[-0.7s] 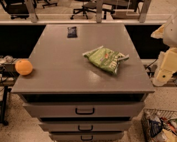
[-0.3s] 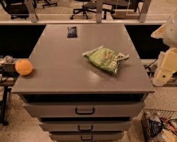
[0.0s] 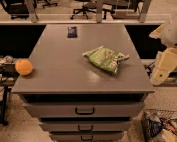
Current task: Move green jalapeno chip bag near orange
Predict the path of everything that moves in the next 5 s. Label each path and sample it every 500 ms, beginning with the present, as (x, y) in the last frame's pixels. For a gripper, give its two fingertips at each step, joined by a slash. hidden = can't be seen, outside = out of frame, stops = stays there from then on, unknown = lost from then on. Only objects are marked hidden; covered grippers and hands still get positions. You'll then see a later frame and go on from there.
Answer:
green jalapeno chip bag: (106, 59) (106, 59) (106, 59) (105, 60) (101, 61) (104, 56) (109, 48) (109, 48) (106, 45) (99, 42) (86, 43)
robot gripper: (154, 83)/(150, 35) (132, 78)/(133, 38) (115, 77)/(118, 41) (103, 74)/(107, 45) (97, 69)/(100, 54) (100, 60)/(102, 51) (105, 50)/(107, 43) (105, 50)/(107, 43) (103, 47)/(104, 40) (97, 44)/(98, 36) (83, 45)/(84, 37)

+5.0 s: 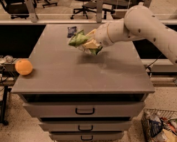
green jalapeno chip bag: (86, 43) (72, 45) (63, 49) (57, 52) (53, 53) (51, 54) (50, 55) stops
robot gripper: (83, 45)/(84, 37) (69, 48)/(71, 40) (60, 51)/(61, 43) (53, 54)/(55, 46) (50, 55)/(51, 47) (47, 55)/(49, 48) (46, 56)/(48, 48) (43, 63)/(49, 45) (43, 67)/(53, 41) (48, 66)/(59, 36) (57, 59)/(70, 28)

